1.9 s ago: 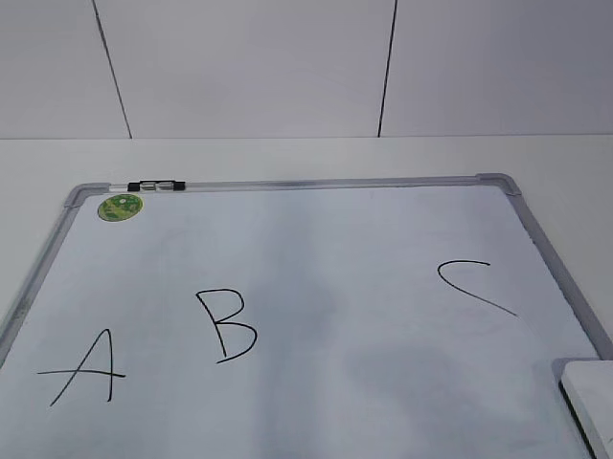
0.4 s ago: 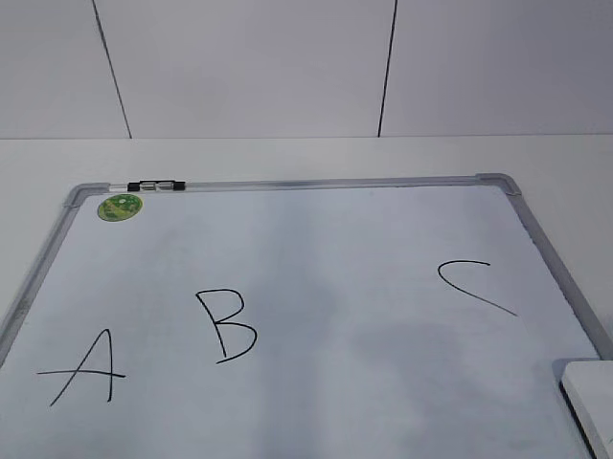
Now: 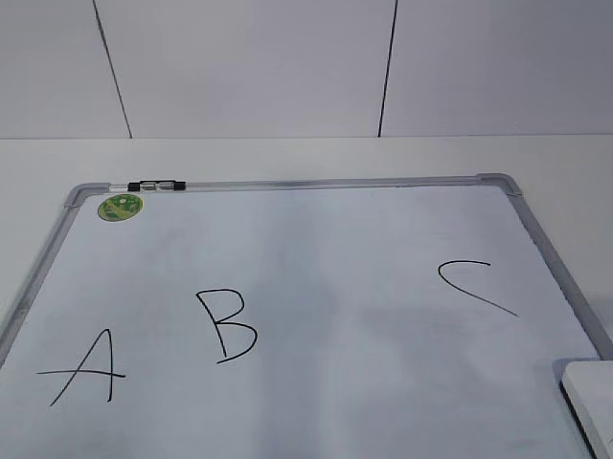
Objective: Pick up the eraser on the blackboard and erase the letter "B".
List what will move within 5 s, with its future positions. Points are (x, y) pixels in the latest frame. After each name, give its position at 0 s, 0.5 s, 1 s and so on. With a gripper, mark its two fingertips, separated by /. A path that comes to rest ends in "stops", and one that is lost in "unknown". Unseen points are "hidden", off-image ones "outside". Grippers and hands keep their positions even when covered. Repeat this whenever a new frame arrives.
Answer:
robot's left gripper: outside outside outside outside outside/(9, 278) (17, 279)/(39, 280) (26, 286)/(48, 288) (30, 300)/(50, 301) (39, 299)/(46, 299) stops
robot's right gripper: outside outside outside outside outside outside outside outside outside outside/(502, 278) outside

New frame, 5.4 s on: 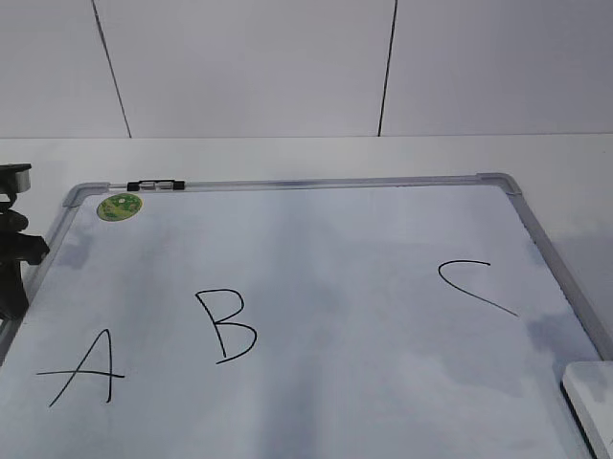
white whiteboard eraser: (611, 421) (611, 421) (611, 421) (611, 421) (611, 421) (611, 421) (611, 421) (611, 421) (611, 418) (605, 394) (551, 339)
robot's right gripper: outside outside (607, 444)/outside (603, 449)/outside outside outside outside outside outside (599, 434)/outside (539, 347)/(597, 344)

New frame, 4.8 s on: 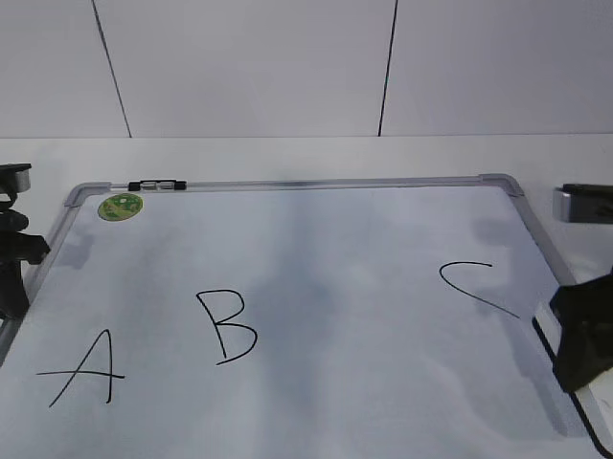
white whiteboard eraser: (596, 369) (484, 296) (347, 293) (261, 312) (249, 339) (246, 341) (239, 346) (232, 351) (243, 339) (280, 303) (281, 293)
robot's right gripper: (576, 397)/outside (455, 307)/(507, 295) (295, 263)/(341, 246) (215, 339)/(259, 307) (214, 361)/(257, 326) (212, 373)/(254, 335) (196, 389)/(236, 344) (192, 391)/(233, 346) (212, 361)/(257, 329) (274, 307)/(314, 284) (252, 307)/(291, 279)

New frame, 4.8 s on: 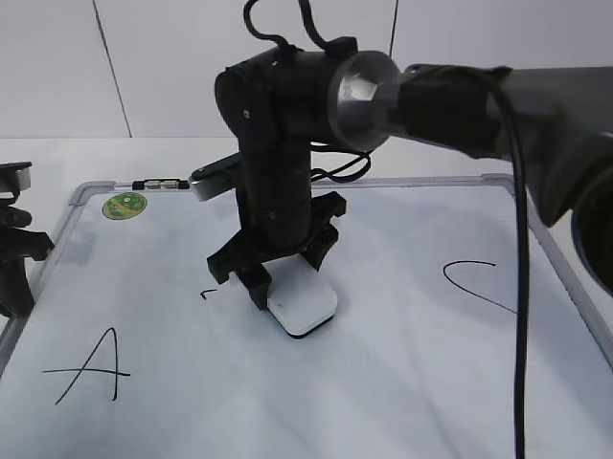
white whiteboard eraser: (292, 290) (265, 297) (236, 320) (257, 286) (282, 257) (258, 275) (235, 293) (249, 297) (298, 268) (275, 233) (240, 313)
robot's right gripper: (264, 306)/(304, 280) (232, 320)/(272, 289) (199, 345)/(239, 309) (206, 330)/(249, 301) (269, 264)/(308, 248) (236, 283)/(275, 260) (178, 324)/(222, 293) (224, 318)/(266, 291) (282, 288)/(323, 265) (234, 236)/(284, 210) (196, 324)/(245, 291)

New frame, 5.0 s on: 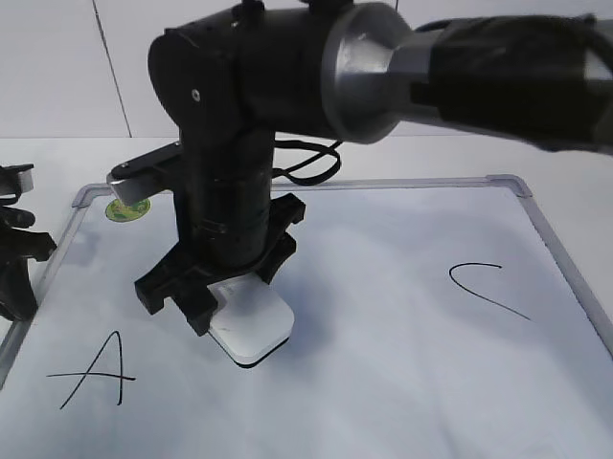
white whiteboard eraser: (240, 311) (235, 336) (267, 309) (298, 281) (327, 270) (352, 208) (447, 194) (540, 207) (570, 235) (573, 250) (559, 263)
robot's right gripper: (198, 323)/(247, 290) (196, 355)/(242, 322) (204, 350)/(248, 317) (274, 292)/(314, 272) (292, 283)/(333, 264) (314, 216)/(358, 198) (403, 140)/(453, 130) (512, 224)/(568, 214) (552, 232)/(607, 229) (539, 260)/(588, 260) (528, 273)/(575, 272)

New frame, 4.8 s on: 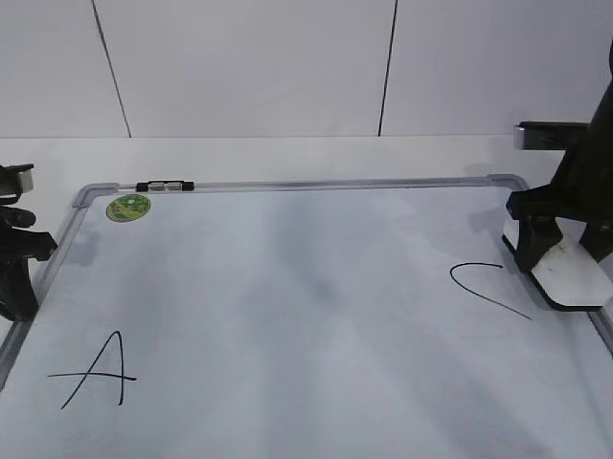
white whiteboard eraser: (561, 262) (556, 264) (553, 265) (554, 267) (553, 271) (555, 274) stops
robot's left gripper: (51, 304)/(55, 304) (51, 304)/(55, 304) (51, 304)/(55, 304) (51, 304)/(55, 304) (51, 304)/(55, 304) (51, 304)/(55, 304) (51, 304)/(56, 304) (52, 304)/(56, 304) (52, 304)/(56, 304) (51, 304)/(58, 304) (45, 284)/(69, 283)
robot's right gripper: (531, 272)/(579, 271) (525, 272)/(572, 271) (525, 276)/(571, 275) (528, 277)/(575, 275) (525, 285)/(574, 284) (529, 290)/(579, 289) (527, 295)/(585, 294) (526, 271)/(586, 271) (518, 232)/(578, 236) (543, 166)/(604, 172) (558, 132)/outside

